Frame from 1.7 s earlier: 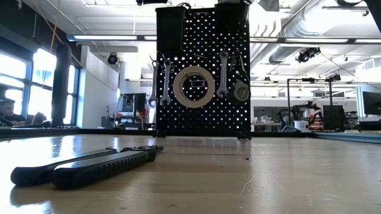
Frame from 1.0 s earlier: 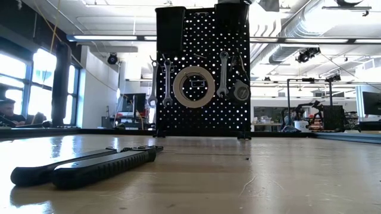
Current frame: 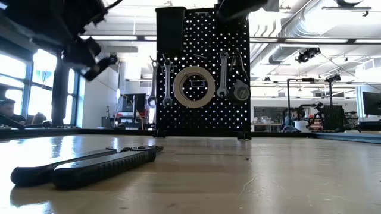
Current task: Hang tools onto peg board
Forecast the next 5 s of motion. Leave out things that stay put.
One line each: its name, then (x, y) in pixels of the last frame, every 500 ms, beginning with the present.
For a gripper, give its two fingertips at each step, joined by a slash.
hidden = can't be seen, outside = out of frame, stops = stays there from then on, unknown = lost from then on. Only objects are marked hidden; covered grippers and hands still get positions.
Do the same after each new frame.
black-handled pliers: (85, 165) (85, 165) (85, 165) (74, 164) (63, 163) (71, 161) (129, 153) (158, 144) stops
robot's left gripper: (94, 63)/(72, 43) (85, 120)/(62, 97) (106, 143)/(91, 117) (145, 147)/(137, 121) (98, 101)/(88, 83) (52, 165)/(43, 154) (111, 159)/(109, 146) (143, 152)/(146, 144) (129, 132)/(124, 124) (122, 129)/(116, 132) (124, 134)/(115, 141)
robot's right gripper: (242, 2)/(225, 22) (221, 81)/(205, 88) (177, 159)/(165, 144) (149, 165)/(143, 145) (151, 161)/(148, 142) (138, 161)/(131, 139) (137, 152)/(134, 134) (171, 130)/(172, 117) (172, 134)/(172, 132) (169, 153)/(169, 149) (169, 156)/(169, 155)

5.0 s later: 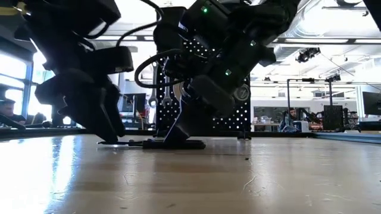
black-handled pliers: (155, 144) (156, 143) (156, 143) (156, 143) (159, 144) (161, 145) (166, 145) (165, 145) (173, 144) (180, 143) (182, 143)
robot's left gripper: (124, 134)/(115, 141) (124, 145)/(114, 151) (129, 146)/(122, 152) (130, 146)/(123, 151) (129, 146)/(124, 150) (128, 142)/(126, 143) (127, 140)/(126, 140) (126, 115)/(126, 116) (118, 148)/(118, 148) (124, 153)/(124, 153) (126, 153)/(126, 153)
robot's right gripper: (169, 156)/(169, 155) (166, 150)/(166, 149) (162, 119)/(162, 119) (168, 126)/(168, 123) (170, 133)/(170, 130) (168, 149)/(166, 147) (177, 137)/(175, 138) (197, 130)/(191, 128) (197, 129)/(192, 128) (210, 133)/(206, 132) (213, 144)/(213, 147)

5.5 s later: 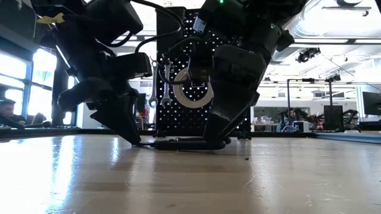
black-handled pliers: (183, 144) (181, 143) (180, 144) (180, 144) (180, 144) (180, 144) (178, 144) (176, 141) (173, 136) (171, 91) (169, 34)
robot's left gripper: (128, 152)/(128, 152) (132, 150)/(131, 150) (132, 149)/(132, 149) (131, 149)/(131, 149) (132, 149)/(132, 149) (133, 148)/(133, 148) (136, 147)/(136, 147) (137, 146)/(137, 146) (137, 132)/(137, 132) (139, 59)/(138, 57) outside
robot's right gripper: (204, 148)/(207, 153) (195, 143)/(198, 148) (196, 143)/(196, 144) (228, 113)/(228, 123) (226, 119)/(233, 146) (210, 126)/(222, 149) (182, 141)/(198, 166) (157, 145)/(167, 157) (168, 154)/(170, 158) (165, 119)/(166, 120) (168, 52)/(168, 53)

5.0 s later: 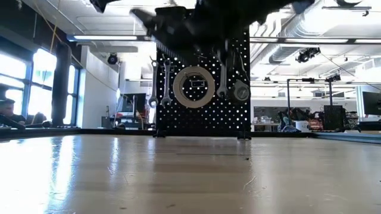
black-handled pliers: (169, 34) (165, 27) (162, 19) (160, 18) (161, 23) (160, 24) (161, 21) stops
robot's left gripper: outside (146, 2)/outside (146, 17)/outside (161, 25)/(156, 7) (165, 29)/(163, 17) (153, 38)/(145, 21) (158, 22)/(150, 4) (163, 28)/(155, 12) (166, 32)/(160, 16) (176, 31)/(171, 14) (176, 31)/(173, 21)
robot's right gripper: (168, 52)/(168, 53) outside outside (146, 13)/(147, 14) (149, 26)/(149, 27) (152, 24)/(153, 24) (152, 24)/(153, 25) (152, 16)/(153, 17) (152, 10)/(153, 11) (152, 11)/(152, 12) (151, 13)/(152, 14)

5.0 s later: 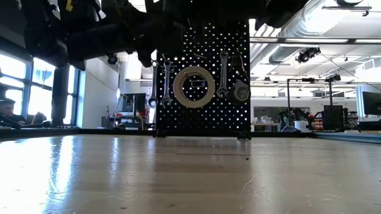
black-handled pliers: (161, 18) (160, 25) (159, 31) (158, 37) (155, 49) (151, 62) (151, 65) (153, 62) (152, 62) stops
robot's left gripper: (176, 31)/(173, 21) (174, 29)/(174, 27) (172, 45)/(172, 44) (172, 63)/(171, 62) (160, 84)/(160, 83) (159, 83)/(159, 82) (157, 84)/(157, 84) (162, 81)/(162, 80) (160, 85)/(160, 84) (157, 86)/(157, 85) (155, 80)/(155, 79)
robot's right gripper: (151, 13)/(152, 14) (152, 22)/(152, 22) (152, 32)/(154, 34) (157, 51)/(161, 54) (159, 62)/(163, 64) (160, 62)/(163, 64) (160, 64)/(164, 66) (160, 64)/(164, 66) (162, 69)/(166, 71) stops

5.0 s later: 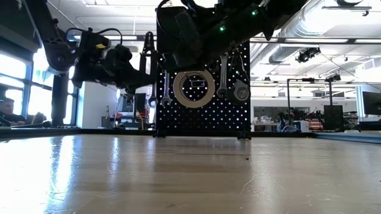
black-handled pliers: (149, 62) (149, 65) (150, 68) (151, 70) stops
robot's left gripper: (155, 80)/(155, 79) (155, 84)/(154, 84) (154, 85)/(154, 85) (156, 88)/(156, 88) (156, 91)/(156, 90) (154, 97)/(155, 93) (152, 103)/(153, 97) (147, 109)/(148, 103) (132, 97)/(130, 89) (108, 93)/(103, 82) (50, 105)/(37, 90)
robot's right gripper: (163, 71)/(166, 73) (163, 71)/(166, 73) (161, 67)/(165, 70) (161, 67)/(165, 70) (161, 67)/(165, 69) (161, 67)/(165, 69) (162, 69)/(166, 72) (162, 70)/(166, 72) (162, 70)/(166, 73) (161, 68)/(164, 71) (160, 62)/(161, 65)

